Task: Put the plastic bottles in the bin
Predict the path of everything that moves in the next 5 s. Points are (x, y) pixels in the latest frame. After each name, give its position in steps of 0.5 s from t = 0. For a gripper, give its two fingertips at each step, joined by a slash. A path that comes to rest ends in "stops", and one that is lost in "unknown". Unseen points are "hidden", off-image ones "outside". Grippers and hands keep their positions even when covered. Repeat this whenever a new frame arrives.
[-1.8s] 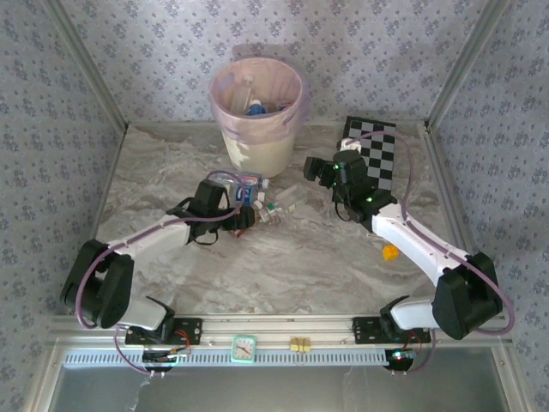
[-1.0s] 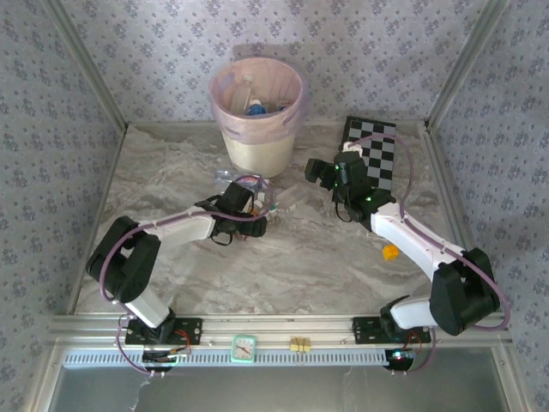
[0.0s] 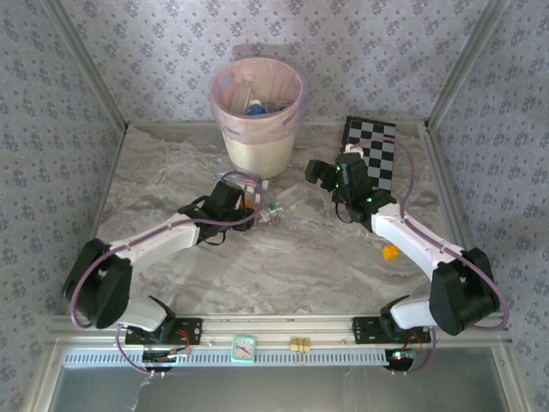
orange drink bottle: (245, 209) (221, 161) (229, 130) (237, 99) (238, 89) (232, 109) stops
robot's left gripper: (234, 213)/(249, 216) (212, 167)/(228, 167) (205, 88)/(223, 89) (224, 69)/(240, 72) (228, 88)/(249, 91) (235, 86)/(263, 91) (222, 127)/(252, 131) (204, 188)/(232, 183) (187, 207)/(214, 196) (182, 206)/(209, 195) (182, 207)/(209, 196)
robot's right gripper: (314, 165)/(342, 174) (308, 173)/(334, 183) (306, 175)/(331, 185) (306, 176)/(331, 186) (309, 178)/(334, 188) (312, 182)/(338, 193) (303, 194)/(329, 206) (289, 198)/(313, 212) (279, 185)/(301, 201) (280, 183)/(300, 198) (285, 186)/(298, 197)

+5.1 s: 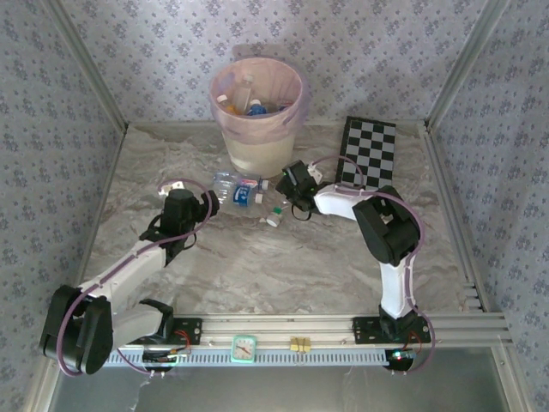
clear bottle with green band: (285, 201) (287, 184) (291, 133) (282, 91) (270, 81) (268, 88) (268, 93) stops
robot's left gripper: (182, 207)/(209, 196) (182, 207)/(208, 195) (182, 209)/(208, 197) (182, 209)/(209, 197) (180, 210)/(206, 198) (180, 210)/(206, 197) (180, 209)/(206, 197) (189, 187)/(216, 179) (211, 176)/(236, 171) (221, 181)/(244, 179) (228, 194)/(251, 192)
robot's right gripper: (285, 186)/(298, 196) (285, 169)/(300, 176) (288, 122)/(306, 125) (271, 68)/(290, 67) (262, 58)/(280, 58) (256, 64)/(284, 65) (265, 63)/(297, 62) (273, 115)/(305, 110) (297, 167)/(326, 166) (300, 164)/(328, 168) (301, 164)/(329, 169)

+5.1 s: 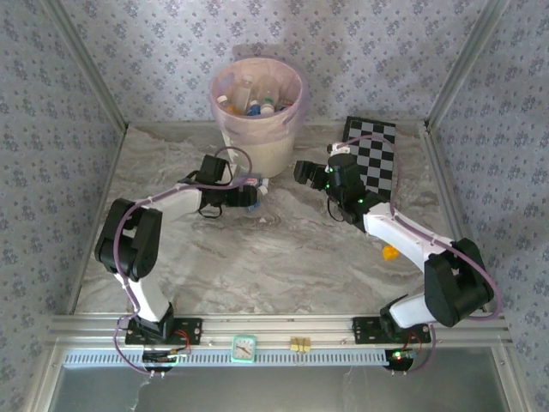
bottle with blue label: (243, 197) (247, 201) (249, 202) (246, 186) (238, 145) (239, 124) (242, 106) (243, 100) stops
robot's left gripper: (230, 198)/(253, 197) (237, 206)/(259, 207) (243, 212)/(260, 214) (242, 200)/(257, 202) (233, 152)/(249, 154) (232, 83)/(249, 86) (244, 81)/(260, 84) (239, 83)/(267, 87) (211, 99)/(242, 103) (190, 148)/(217, 144) (207, 162)/(230, 159)
robot's right gripper: (302, 164)/(329, 169) (302, 164)/(330, 169) (304, 163)/(331, 170) (304, 165)/(330, 171) (304, 171)/(330, 177) (306, 184)/(330, 191) (310, 184)/(335, 191) (311, 184)/(336, 191) (308, 187)/(332, 194) (299, 183)/(323, 189) (298, 186)/(323, 192)

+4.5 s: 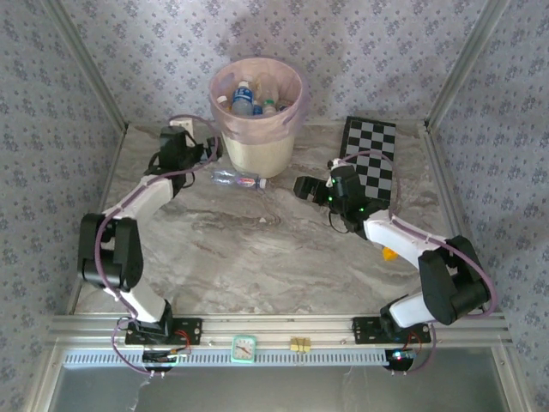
clear bottle with red and purple label: (238, 179) (240, 181) (241, 182) (248, 185) (257, 188) (263, 190) (266, 169) (271, 119) (276, 68) (274, 80) (276, 94)
robot's left gripper: (188, 146)/(216, 141) (207, 163)/(229, 160) (215, 173)/(233, 170) (224, 189)/(241, 187) (236, 201)/(253, 202) (245, 202)/(257, 205) (253, 197)/(264, 201) (261, 161)/(271, 166) (257, 90)/(270, 94) (258, 99)/(271, 101) (248, 101)/(274, 104)
robot's right gripper: (299, 183)/(324, 189) (298, 186)/(323, 192) (298, 186)/(324, 192) (297, 187)/(323, 193) (297, 187)/(322, 194) (297, 187)/(322, 194) (299, 186)/(324, 193) (318, 184)/(342, 196) (317, 185)/(340, 198) (319, 188)/(342, 201) (325, 188)/(348, 201)

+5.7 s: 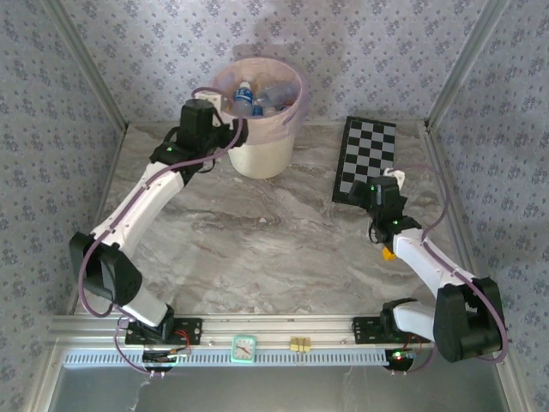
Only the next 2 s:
robot's left gripper: (211, 124)/(240, 123) (192, 145)/(220, 140) (142, 204)/(172, 192) (141, 205)/(170, 198) (147, 199)/(177, 193)
robot's right gripper: (360, 185)/(390, 196) (375, 195)/(405, 202) stops

